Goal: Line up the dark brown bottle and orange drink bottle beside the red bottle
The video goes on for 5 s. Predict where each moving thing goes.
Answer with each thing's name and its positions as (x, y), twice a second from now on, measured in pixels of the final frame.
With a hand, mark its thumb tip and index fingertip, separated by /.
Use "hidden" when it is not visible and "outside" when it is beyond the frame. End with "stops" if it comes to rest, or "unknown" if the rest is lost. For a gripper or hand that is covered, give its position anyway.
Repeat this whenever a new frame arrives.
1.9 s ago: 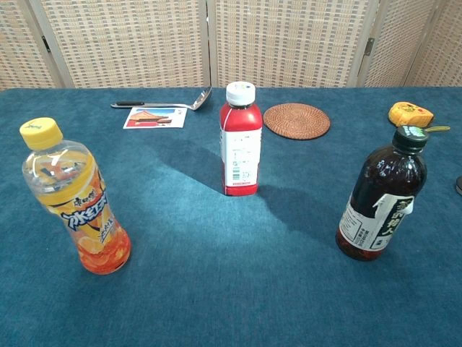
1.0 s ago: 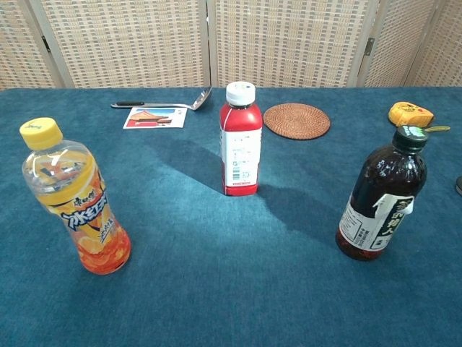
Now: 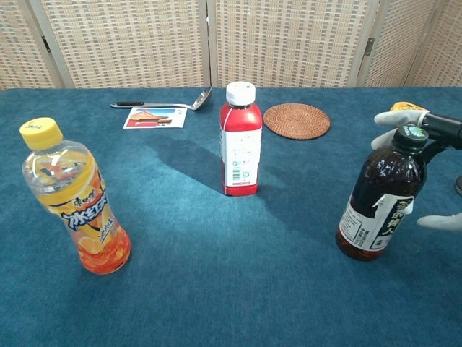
dark brown bottle: (382, 196) (382, 196) (380, 197) (382, 171) (371, 127) (355, 114) (339, 122) (333, 129) (325, 133) (329, 135) (329, 135)
right robot hand: (419, 221)/(375, 119) (396, 225)/(357, 127) (381, 226)/(344, 147) (380, 201)/(354, 146) (365, 156)/(347, 106) (350, 139)/(337, 94) (335, 144)/(325, 103) (328, 150)/(318, 109) (329, 153)/(320, 83) (354, 143)/(338, 65) outside

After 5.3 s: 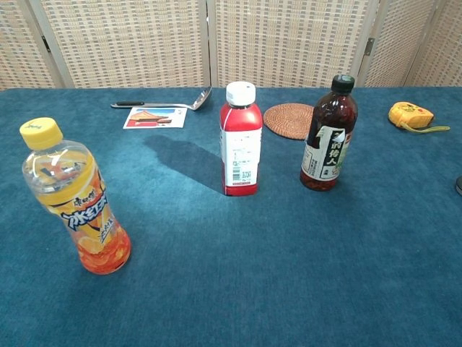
orange drink bottle with yellow cap: (76, 198) (76, 198) (76, 198) (76, 198) (76, 198) (76, 198) (75, 196) (73, 182) (81, 155) (107, 133) (124, 132)
left robot hand: outside outside outside (25, 206)/(63, 113) (59, 207)/(94, 118) (81, 209)/(113, 132) (93, 208)/(120, 152) (97, 192)/(112, 152) (106, 165)/(113, 132) (132, 142)/(135, 113) (149, 139)/(150, 112)

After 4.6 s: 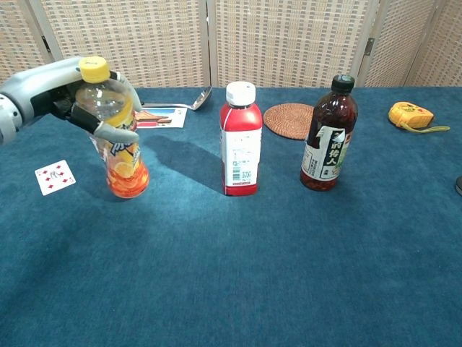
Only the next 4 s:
orange drink bottle with yellow cap: (113, 129) (126, 132) (133, 133) (139, 134) (132, 135) stops
left robot hand: (138, 137)/(139, 109) (152, 140)/(152, 113) (158, 140)/(160, 92) (160, 138)/(162, 72) (149, 142)/(152, 76) (136, 142)/(139, 76) (105, 148)/(114, 79) outside outside

